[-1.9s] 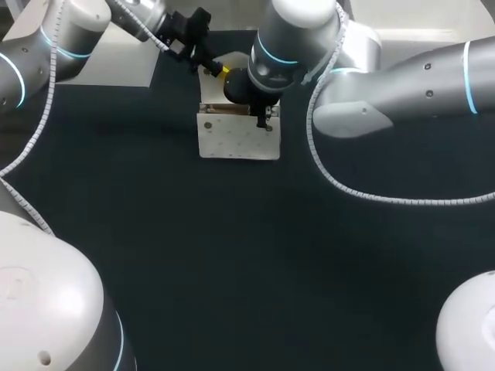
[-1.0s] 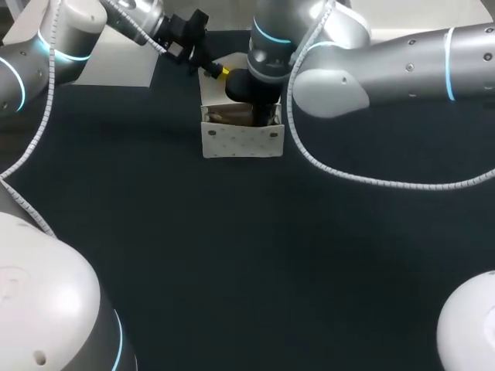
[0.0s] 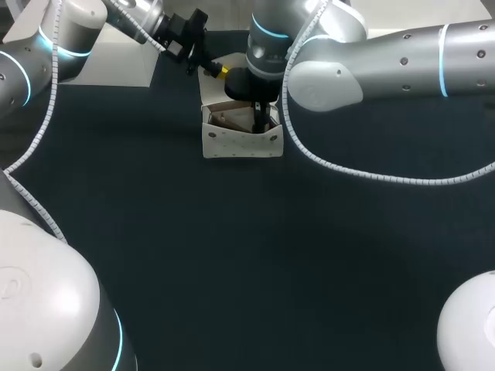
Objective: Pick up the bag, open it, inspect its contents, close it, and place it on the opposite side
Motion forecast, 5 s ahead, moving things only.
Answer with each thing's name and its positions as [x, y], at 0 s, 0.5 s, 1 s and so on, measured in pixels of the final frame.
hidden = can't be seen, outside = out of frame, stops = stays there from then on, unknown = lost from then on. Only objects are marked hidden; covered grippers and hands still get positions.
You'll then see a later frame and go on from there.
small white handbag: [241, 112] [241, 113] [240, 113] [239, 115] [238, 119] [237, 124] [236, 125] [234, 125] [234, 125] [234, 128] [234, 130]
robot's left gripper: [228, 72] [228, 72] [228, 72] [229, 73] [230, 79] [229, 95] [229, 96] [227, 96] [229, 99] [231, 103] [232, 105]
robot's right gripper: [256, 117] [256, 116] [255, 102] [261, 98] [263, 114] [260, 126] [260, 124] [257, 133] [258, 141] stops

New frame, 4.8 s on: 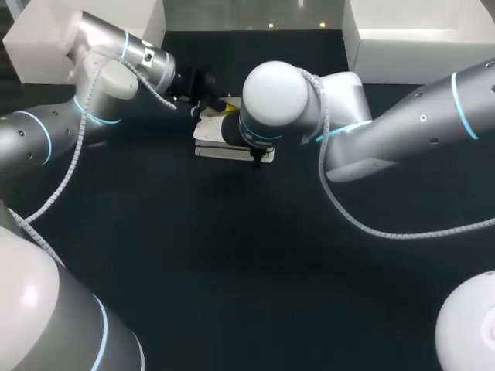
robot's left gripper: [231, 104] [233, 106] [233, 106] [233, 107] [234, 108] [233, 110] [232, 111] [228, 105] [225, 117] [224, 125] [225, 124]

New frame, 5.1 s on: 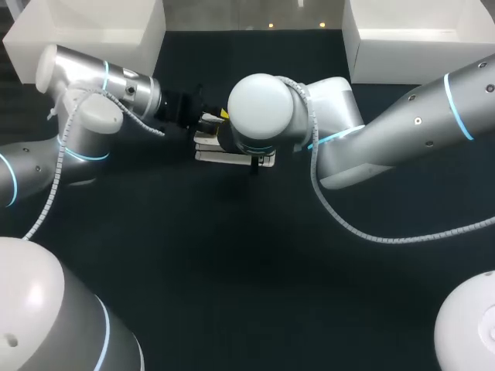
robot's left gripper: [225, 122] [223, 124] [221, 127] [220, 129] [225, 127] [223, 126] [221, 125] [218, 119] [206, 113] [192, 106] [186, 103]
robot's right gripper: [257, 144] [257, 144] [256, 143] [256, 144] [257, 144] [255, 143] [255, 143] [256, 141] [263, 119] [268, 108] [277, 100]

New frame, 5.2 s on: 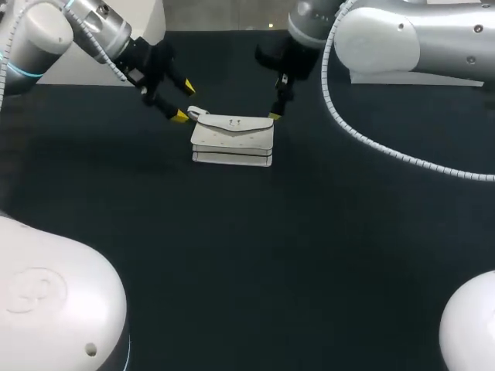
robot's left gripper: [186, 102] [199, 88] [187, 89] [182, 94] [183, 101] [180, 102] [184, 107] [190, 112] [197, 116] [199, 119] [200, 122]
robot's right gripper: [277, 99] [282, 85] [287, 92] [288, 102] [291, 106] [281, 117] [279, 124] [280, 126] [275, 126] [271, 128] [268, 131]

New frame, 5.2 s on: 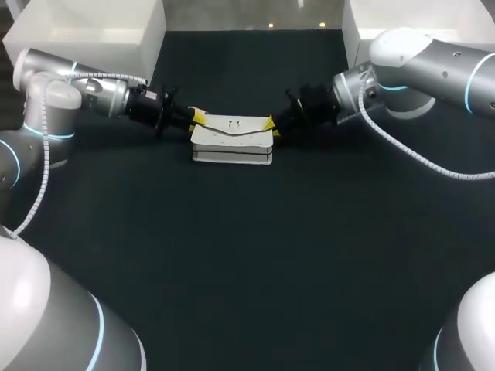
small white handbag: [232, 138] [234, 139] [234, 139] [234, 139] [233, 139] [232, 139] [231, 138] [228, 138] [223, 138] [201, 135] [195, 136]
robot's left gripper: [199, 123] [199, 123] [199, 124] [192, 125] [193, 135] [194, 137] [192, 135] [189, 135] [188, 133] [163, 131] [157, 129]
robot's right gripper: [269, 131] [271, 127] [271, 128] [285, 124] [301, 123] [306, 121] [315, 119] [321, 116] [324, 116] [338, 110] [338, 111]

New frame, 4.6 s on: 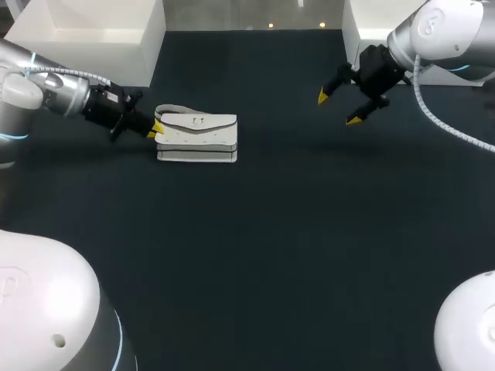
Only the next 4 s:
small white handbag: [196, 135] [194, 136] [159, 128] [121, 123] [98, 119] [85, 114] [79, 111] stops
robot's left gripper: [158, 131] [155, 128] [120, 119] [82, 117] [56, 117] [41, 109] [37, 106] [30, 104] [31, 99]
robot's right gripper: [338, 110] [339, 111] [356, 105] [361, 99] [370, 96] stops

